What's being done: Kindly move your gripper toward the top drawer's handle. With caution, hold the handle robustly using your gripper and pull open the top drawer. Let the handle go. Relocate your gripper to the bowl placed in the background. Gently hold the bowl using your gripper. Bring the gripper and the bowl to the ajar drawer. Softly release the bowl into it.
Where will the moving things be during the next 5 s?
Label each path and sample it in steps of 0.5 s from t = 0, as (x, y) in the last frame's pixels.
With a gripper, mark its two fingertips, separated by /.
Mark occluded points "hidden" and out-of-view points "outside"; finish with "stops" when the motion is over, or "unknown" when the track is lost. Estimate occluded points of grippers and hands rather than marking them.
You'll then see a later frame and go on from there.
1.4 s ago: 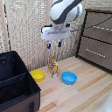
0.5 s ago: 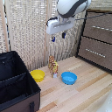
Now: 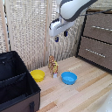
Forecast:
gripper: (65, 36)/(58, 40) (68, 35)/(61, 41) (69, 35)/(64, 42) (71, 35)/(66, 43) (73, 34)/(69, 43) (74, 29)/(72, 40) (81, 25)/(79, 36) (89, 23)/(86, 34) (94, 24)/(89, 35) (101, 23)/(96, 33) (107, 23)/(101, 33)

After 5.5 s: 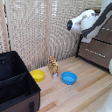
brown fabric drawer with white handle: (99, 27) (99, 27) (98, 29) (96, 31) (93, 32) stops
gripper: (104, 26)/(99, 35) (102, 27)/(101, 30) (99, 28)/(98, 30) (93, 30)/(92, 32) (86, 33)/(85, 35) (84, 34)/(83, 37) (80, 33)/(77, 42) (77, 36)/(73, 46) (77, 40)/(72, 50) (75, 42)/(69, 51) (72, 42)/(65, 51)

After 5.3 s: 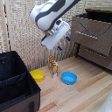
yellow bowl: (37, 76) (37, 76) (37, 76) (37, 76) (37, 76) (37, 76) (37, 76) (37, 76) (37, 76) (38, 76) (38, 78)
gripper: (69, 41)/(62, 49) (63, 36)/(54, 44) (55, 40)/(46, 45) (50, 43)/(40, 47) (49, 51)/(39, 53) (48, 59)/(38, 61) (47, 66)/(38, 69) (50, 71)/(41, 76) (50, 75)/(42, 80) (49, 75)/(42, 80) (46, 78)/(44, 79)

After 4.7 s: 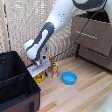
yellow bowl: (38, 76) (39, 79) (37, 78) (35, 69) (36, 55) (37, 43) (40, 31) (46, 16) (54, 6) (58, 0) hidden
gripper: (48, 76)/(43, 80) (45, 77)/(44, 78) (43, 75)/(42, 75) (43, 66)/(42, 66) (44, 52)/(44, 52) (45, 41)/(45, 41) (48, 29)/(48, 29) (56, 13)/(55, 13) outside outside outside

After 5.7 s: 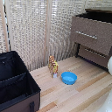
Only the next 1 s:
gripper: outside outside/(110, 5) (110, 6)/(110, 6)

